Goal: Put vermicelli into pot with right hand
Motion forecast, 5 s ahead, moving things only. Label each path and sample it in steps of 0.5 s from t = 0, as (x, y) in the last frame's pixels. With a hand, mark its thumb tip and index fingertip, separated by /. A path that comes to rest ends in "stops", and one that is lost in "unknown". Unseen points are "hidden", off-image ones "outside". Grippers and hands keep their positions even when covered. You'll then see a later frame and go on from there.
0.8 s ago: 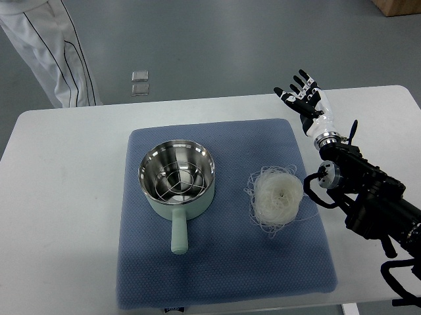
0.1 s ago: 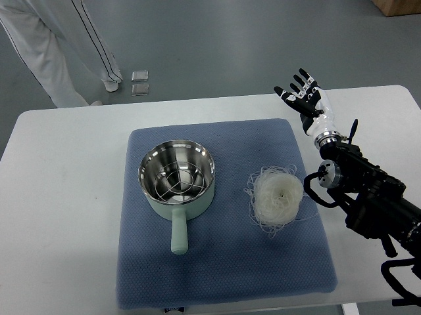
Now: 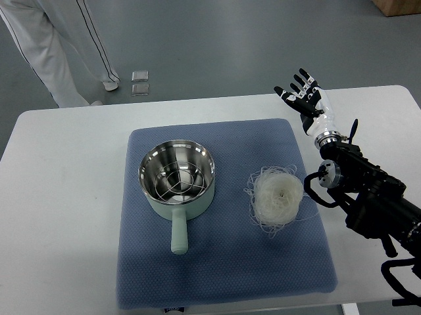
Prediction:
right robot hand: (276, 89)/(301, 70) (276, 86)/(301, 67) (276, 82)/(301, 63) (272, 75)/(294, 43) (278, 93)/(280, 44) (288, 140)/(258, 94) (290, 179)/(247, 141) (288, 202)/(247, 163) (286, 216)/(248, 177) (285, 221)/(249, 182) (281, 221)/(252, 188)

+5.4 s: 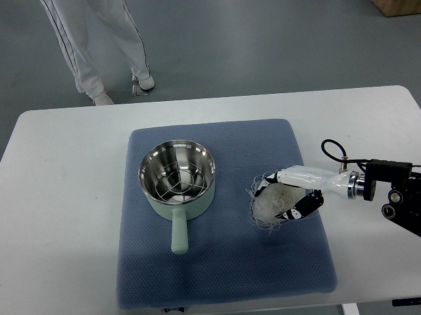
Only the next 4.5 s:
white vermicelli bundle: (276, 199) (272, 198) (266, 186) (259, 151) (243, 130) (211, 146) (179, 162) (170, 169) (171, 172) (171, 175)
right robot hand: (277, 217)/(255, 195) (273, 208)/(253, 193) (266, 190)/(249, 174) (258, 153)/(241, 136) (242, 132)/(225, 114) (210, 148)/(193, 129) (178, 163)/(161, 145) (175, 149)/(161, 120) (185, 122)/(174, 80) (194, 99)/(186, 44)

